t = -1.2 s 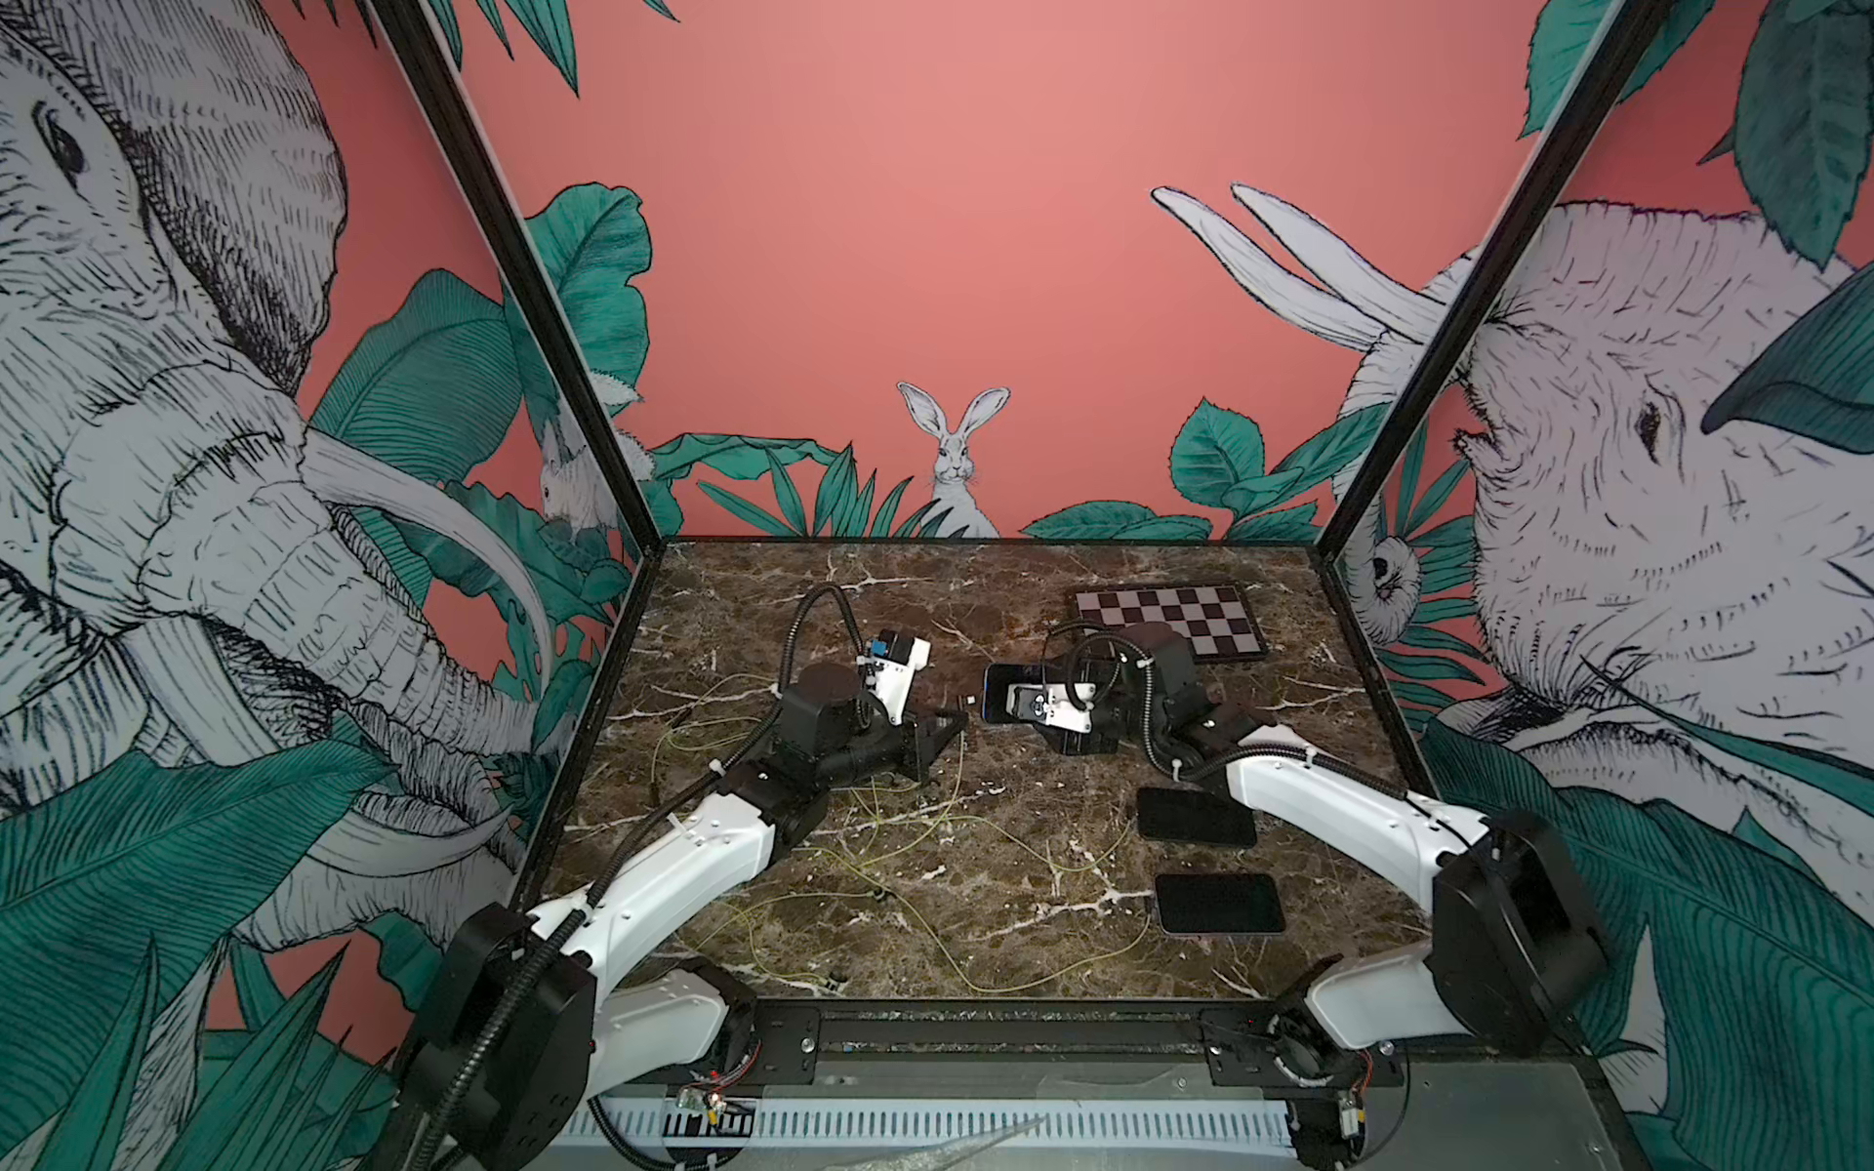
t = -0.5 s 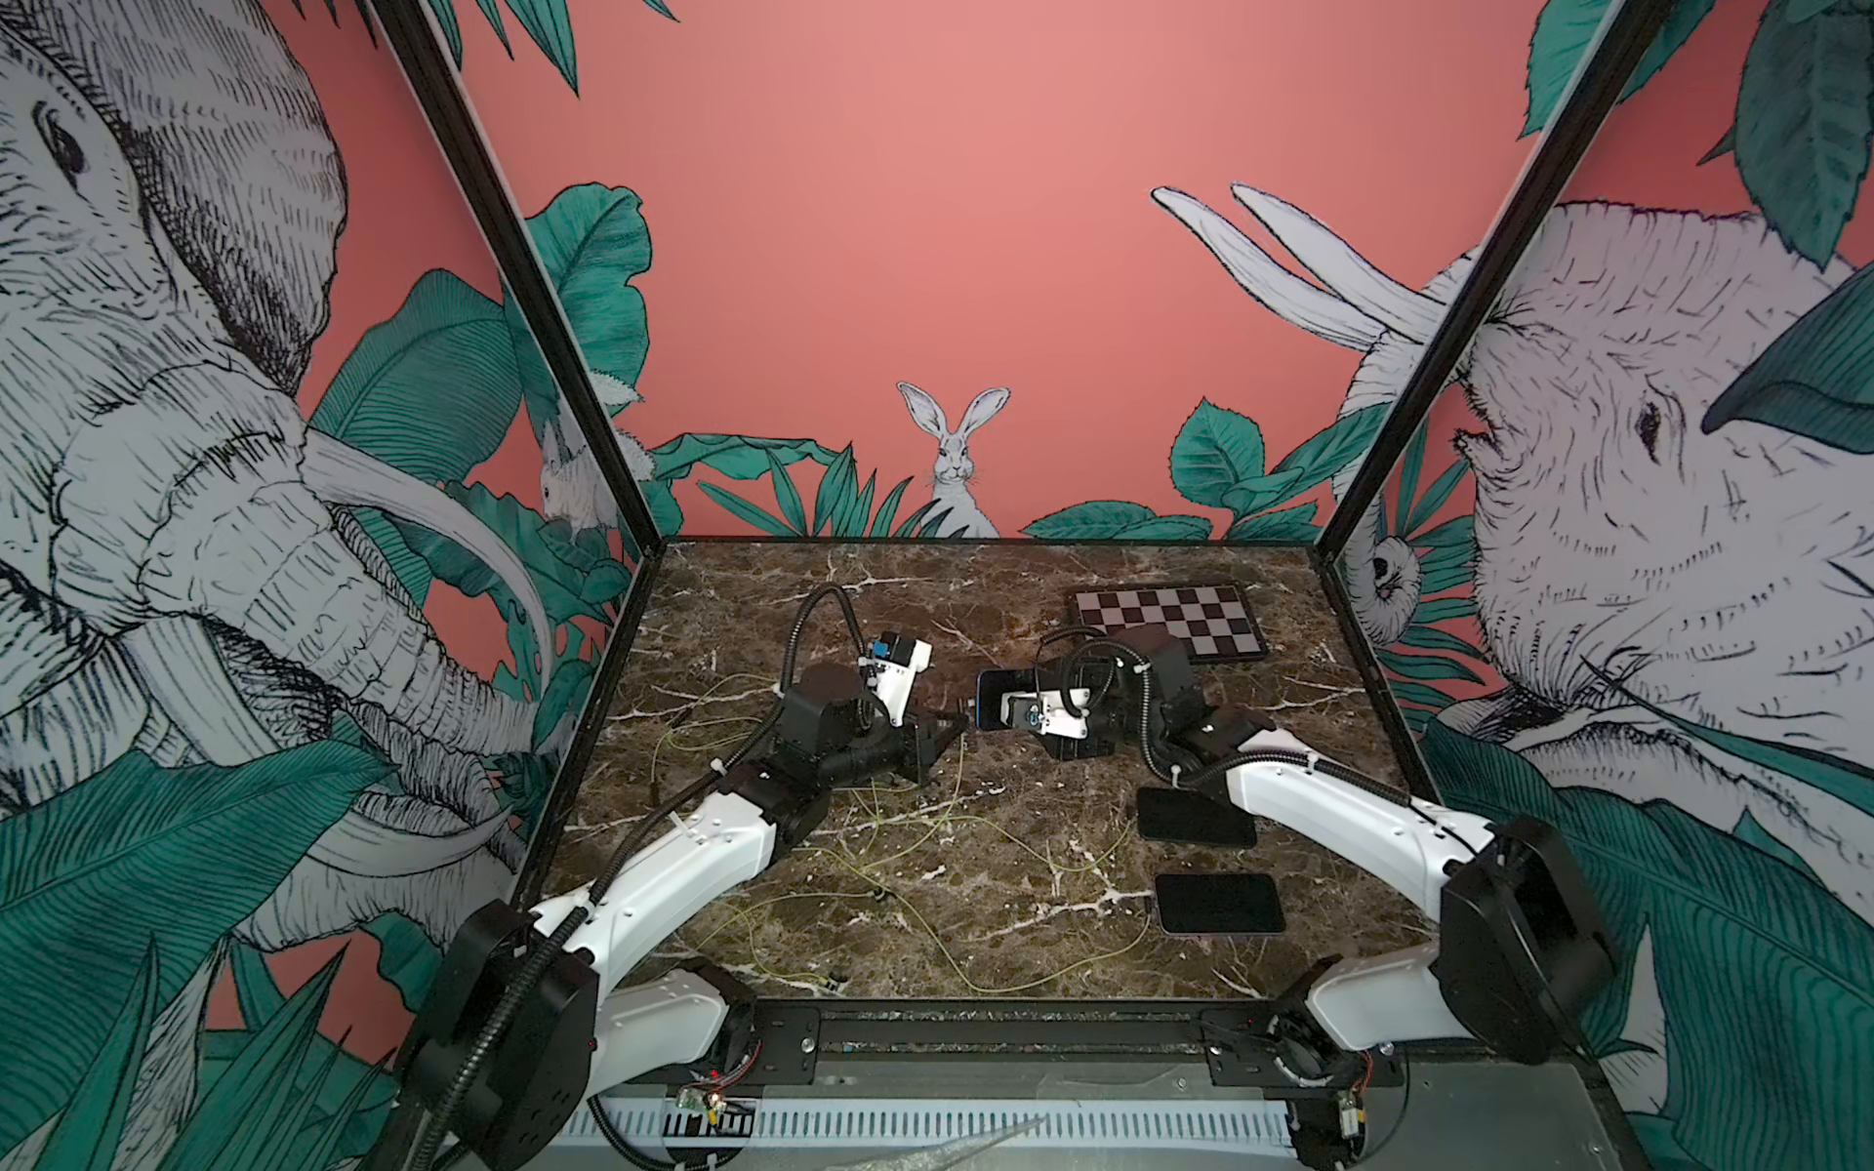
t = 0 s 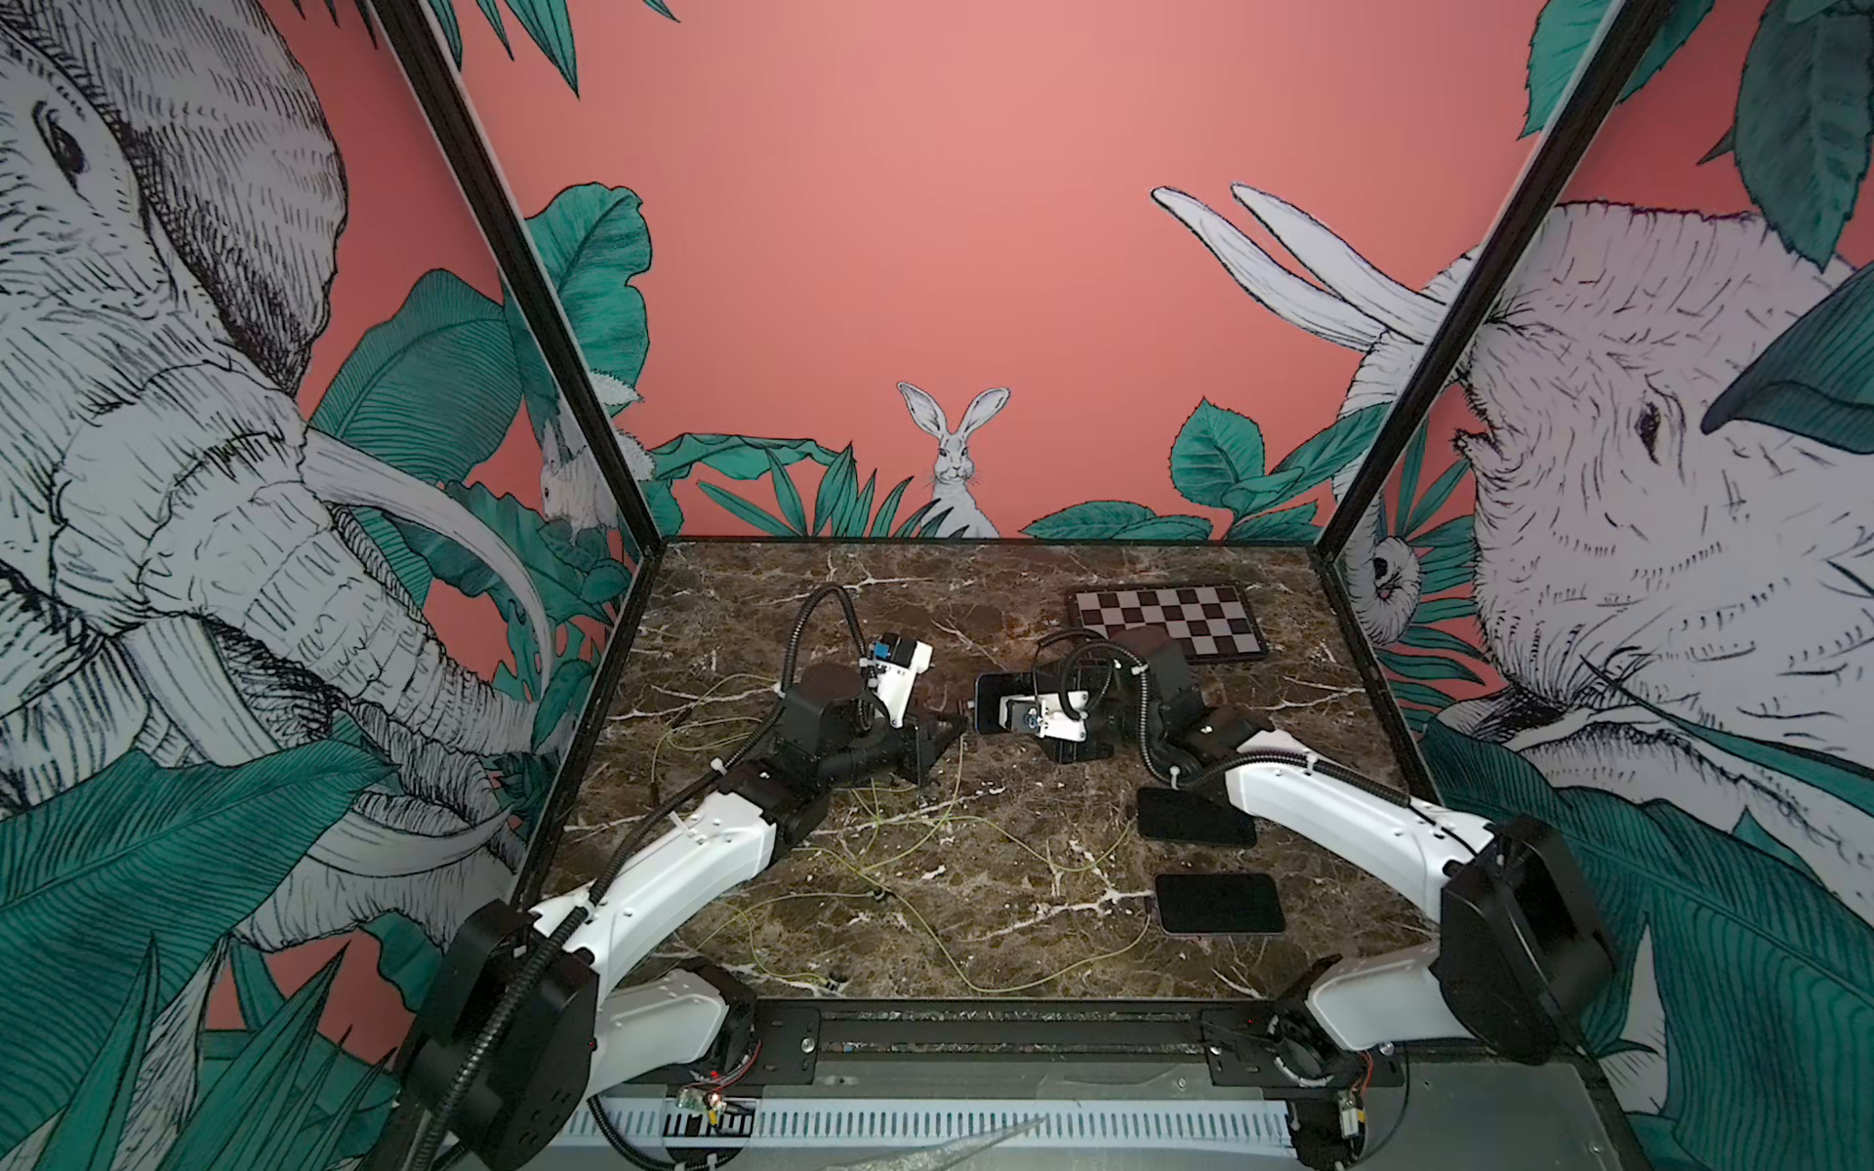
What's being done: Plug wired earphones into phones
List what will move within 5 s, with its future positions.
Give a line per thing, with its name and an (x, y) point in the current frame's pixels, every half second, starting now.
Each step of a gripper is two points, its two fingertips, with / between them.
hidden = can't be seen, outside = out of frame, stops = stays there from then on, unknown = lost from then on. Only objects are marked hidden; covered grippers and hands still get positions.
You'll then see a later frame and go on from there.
dark phone with pink edge: (1037, 703) (1036, 706) (1033, 706) (1027, 713) (1027, 725) (1034, 738) (1102, 719) (1160, 718) stops
left gripper: (963, 726)/(963, 717) (963, 729)/(963, 720) (963, 732)/(963, 723) (963, 738)/(963, 730) (965, 744)/(965, 735) (969, 744)/(969, 735) (958, 728)/(957, 720) (946, 720)/(943, 711) (941, 719)/(937, 711) (914, 703)/(893, 700) (830, 714)/(805, 709)
right gripper: (1040, 732)/(1040, 676) (1039, 735)/(1039, 679) (1036, 735)/(1036, 679) (1028, 742)/(1028, 687) (1027, 754)/(1027, 700) (1031, 764)/(1031, 714) (1103, 744)/(1106, 696) (1157, 739)/(1166, 695) (1166, 746)/(1176, 704) (1176, 704)/(1197, 687) (1199, 764)/(1230, 760)

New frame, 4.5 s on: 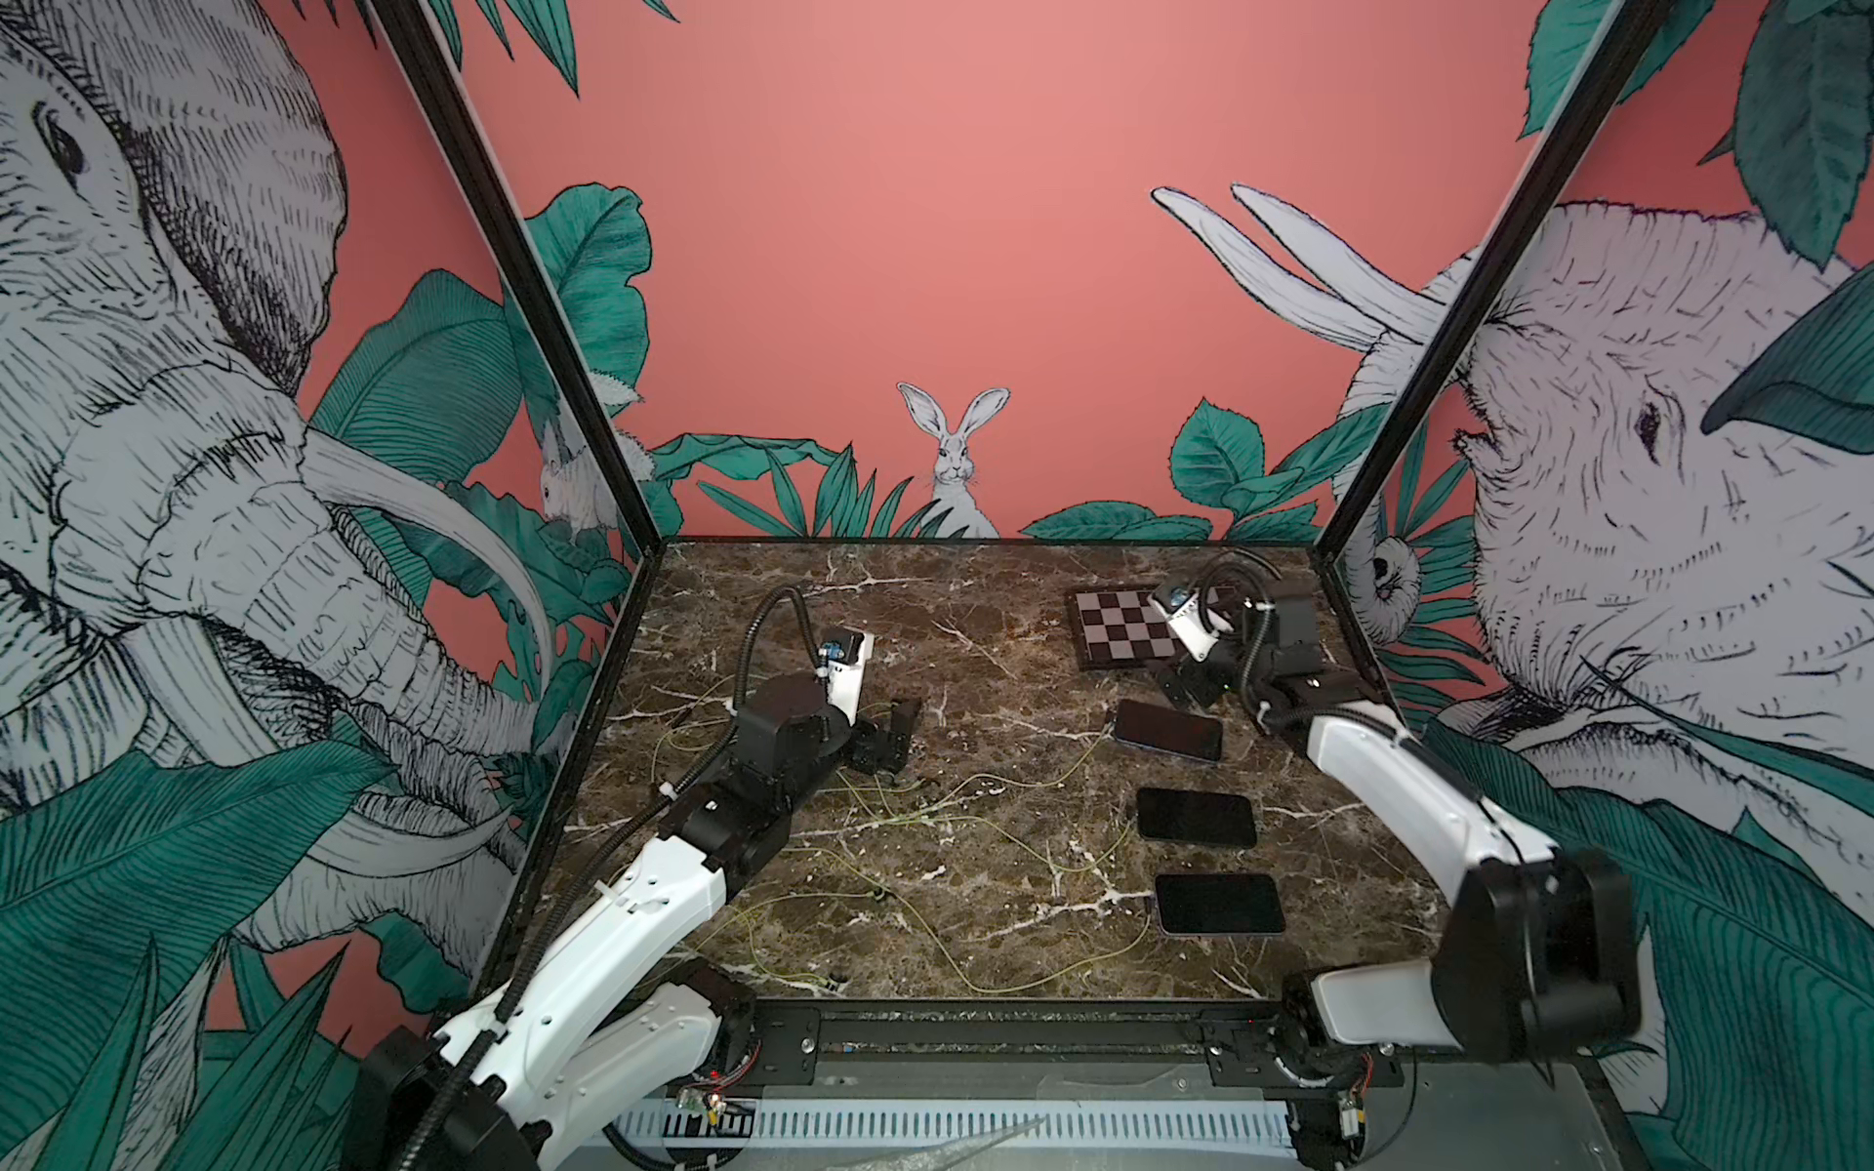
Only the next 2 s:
left gripper: (919, 703)/(899, 700) (836, 713)/(811, 708) (806, 731)/(774, 727) (812, 730)/(775, 727) (809, 716)/(771, 715)
right gripper: (1174, 700)/(1195, 682) (1197, 760)/(1228, 755) (1215, 760)/(1252, 760) (1209, 763)/(1247, 763) (1208, 748)/(1246, 748)

